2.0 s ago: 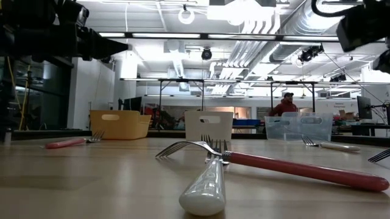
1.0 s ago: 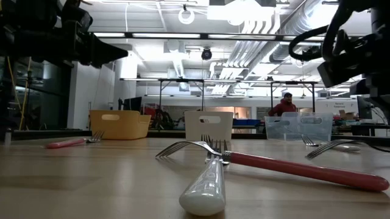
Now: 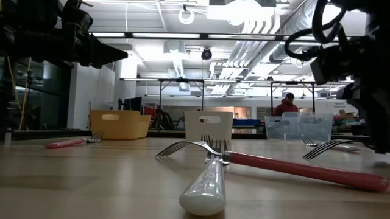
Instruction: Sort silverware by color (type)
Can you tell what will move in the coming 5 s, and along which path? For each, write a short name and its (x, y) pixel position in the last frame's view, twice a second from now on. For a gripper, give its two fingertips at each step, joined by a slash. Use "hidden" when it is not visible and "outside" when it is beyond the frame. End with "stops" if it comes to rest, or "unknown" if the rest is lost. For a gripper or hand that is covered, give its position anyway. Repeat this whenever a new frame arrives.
dark-handled fork: (377, 146) (377, 147) (344, 103) (302, 86) (289, 101) (292, 115) (293, 119) (294, 122) (294, 129) stops
robot's right gripper: outside/(386, 157) (388, 163)/(386, 162) (339, 110)/(339, 110) (293, 81)/(293, 81) (285, 105)/(285, 105) (290, 117)/(291, 117) (293, 118)/(294, 118) (292, 118)/(293, 118) (287, 112)/(291, 112) (277, 114)/(277, 114) (276, 124)/(276, 124)

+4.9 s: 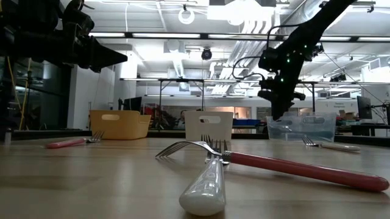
robot's left gripper: (127, 58)/(127, 58) (127, 58)/(127, 58) (127, 59)/(127, 59) (125, 64)/(125, 64) (122, 51)/(122, 51) (108, 53)/(107, 53) (83, 51)/(79, 49) (20, 50)/(3, 42) outside outside outside
robot's right gripper: (275, 121)/(275, 121) (269, 122)/(269, 122) (256, 100)/(256, 100) (225, 80)/(225, 80) (227, 69)/(227, 69) (230, 72)/(230, 72) stops

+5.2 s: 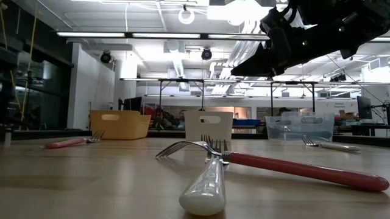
white-handled fork: hidden hidden hidden hidden hidden hidden (41, 87) (88, 79) (122, 78) (120, 88) (124, 96)
robot's left gripper: outside outside outside outside outside outside (19, 103)/(13, 103) (112, 69)/(111, 69) (123, 79)/(124, 79) (121, 90)/(121, 90) (139, 92)/(139, 92)

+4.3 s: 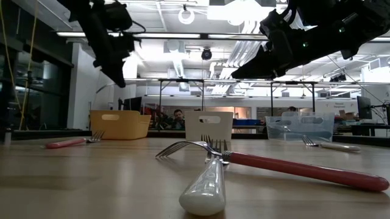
white-handled fork: (119, 85) (122, 93) (126, 100) (129, 108) hidden hidden hidden hidden hidden hidden hidden
robot's left gripper: (122, 86)/(123, 86) (129, 93)/(130, 93) (141, 93)/(141, 92) (124, 109)/(125, 109) (121, 113)/(123, 113) (120, 114)/(122, 114) (122, 111)/(126, 112) (148, 91)/(149, 91) (162, 78)/(162, 77) (162, 77)/(162, 77) (160, 82)/(160, 82)
robot's right gripper: (232, 76)/(232, 76) (229, 74)/(229, 74) (230, 80)/(230, 80) (230, 81)/(230, 81) (230, 81)/(230, 81) (230, 81)/(230, 81) (232, 86)/(232, 86) (229, 82)/(229, 82) (230, 86)/(231, 87) (233, 92)/(238, 97) (208, 109)/(217, 118)

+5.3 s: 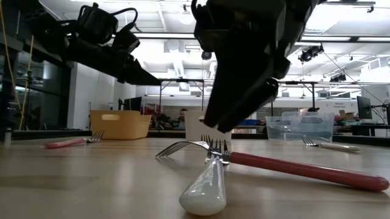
red-handled fork: (280, 165) (280, 165) (271, 160) (277, 153) (245, 86) (206, 88) (211, 111) hidden hidden hidden hidden
white-handled fork: (208, 182) (216, 174) (216, 170) stops
robot's right gripper: (210, 122)/(222, 131) (213, 151)/(223, 154) (213, 152)/(219, 153) (216, 145)/(216, 145) (215, 87)/(216, 87) (197, 88)/(197, 88) (201, 118)/(201, 118) (201, 125)/(202, 125) (198, 114)/(199, 115) (181, 102)/(181, 102) (182, 91)/(182, 91)

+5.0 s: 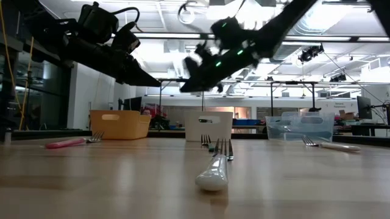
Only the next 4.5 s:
teal-handled fork: (209, 145) (209, 145) (210, 145) (210, 145) (220, 141) (244, 117) (288, 93) (295, 121) (295, 129) (295, 131)
robot's right gripper: (182, 91)/(182, 91) (245, 86)/(245, 86) (220, 111)/(223, 113) (206, 142)/(216, 143) (214, 149)/(214, 149) (239, 116)/(240, 116) (287, 97)/(288, 96) (290, 120)/(290, 119) (285, 115)/(288, 114) (266, 98)/(266, 98)

